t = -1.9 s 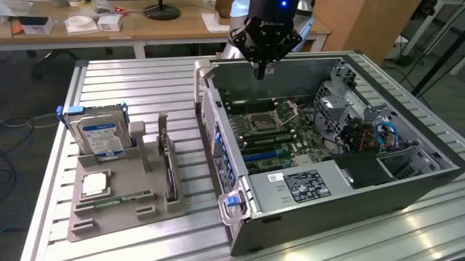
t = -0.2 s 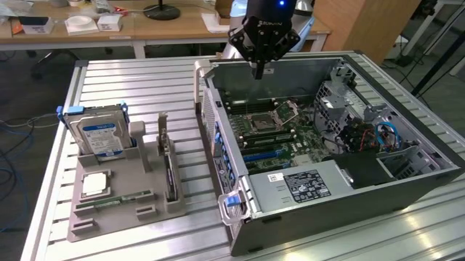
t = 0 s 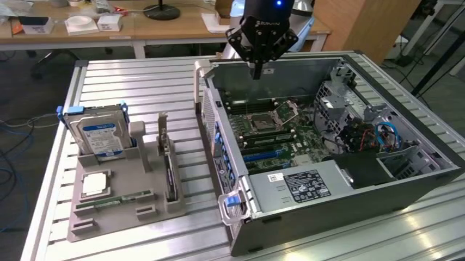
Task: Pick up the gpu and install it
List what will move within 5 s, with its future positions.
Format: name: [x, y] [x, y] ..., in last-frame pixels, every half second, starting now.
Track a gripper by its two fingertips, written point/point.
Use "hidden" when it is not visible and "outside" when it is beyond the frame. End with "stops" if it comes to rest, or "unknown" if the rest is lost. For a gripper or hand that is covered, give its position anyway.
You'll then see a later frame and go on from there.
gripper: [254, 76]/[254, 76] [246, 77]/[246, 77] [238, 78]/[238, 78] [228, 79]/[228, 79] [220, 80]/[220, 80] [210, 82]/[210, 82] [199, 84]/[199, 84] [188, 85]/[188, 85] [177, 87]/[177, 87] [170, 89]/[170, 89] [162, 91]/[162, 91]

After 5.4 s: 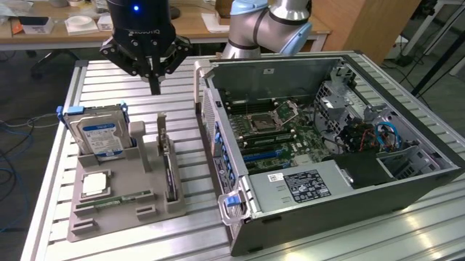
gripper: [156, 92]/[155, 92] [156, 92]/[155, 92] [156, 92]/[155, 92] [156, 92]/[155, 92] [160, 92]/[151, 92] [165, 91]/[146, 92] [167, 91]/[144, 92] [167, 91]/[144, 92] [167, 91]/[144, 92] [167, 92]/[144, 93] [167, 96]/[145, 98]

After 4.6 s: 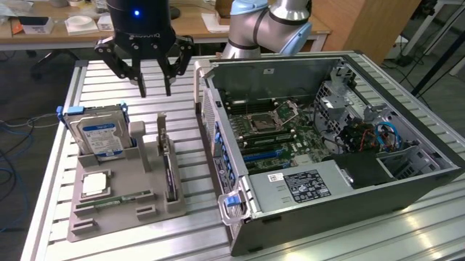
gripper: [167, 93]/[145, 94] [168, 97]/[146, 98] [168, 101]/[147, 102] [169, 104]/[147, 106] [165, 110]/[143, 112] [163, 118]/[141, 120] [164, 126]/[142, 128] [164, 127]/[142, 130] [166, 128]/[144, 130] [169, 130]/[147, 132] [174, 131]/[153, 133]

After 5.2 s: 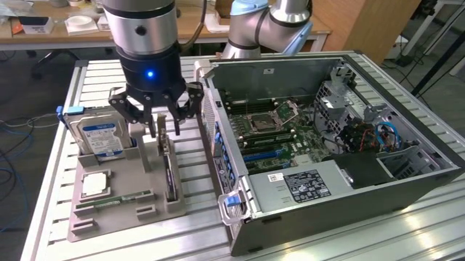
gripper: [176, 132]/[155, 134] [179, 137]/[157, 139] [179, 142]/[158, 144] [176, 145]/[155, 148] [175, 149]/[154, 151] [175, 152]/[155, 155] [175, 155]/[155, 158] [176, 159]/[156, 161] [175, 162]/[155, 164] [177, 164]/[158, 167] [177, 167]/[158, 169]

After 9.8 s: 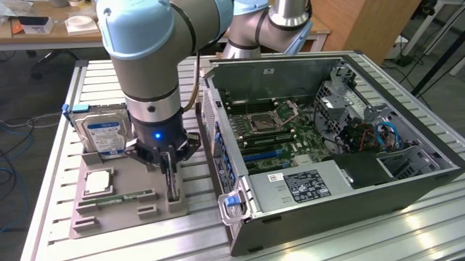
graphics card: [169, 162] [167, 156] [165, 150] [163, 143] [162, 136] [161, 129] [160, 125] [160, 125] [160, 122] [160, 118] [159, 112]
gripper: [173, 170]/[165, 171] [172, 163]/[163, 164] [172, 156]/[162, 157] [171, 149]/[161, 150] [170, 141]/[160, 142] [169, 133]/[158, 134] [168, 128]/[158, 129] [168, 129]/[158, 130] [167, 126]/[157, 127] [166, 119]/[156, 120] [165, 112]/[155, 113]

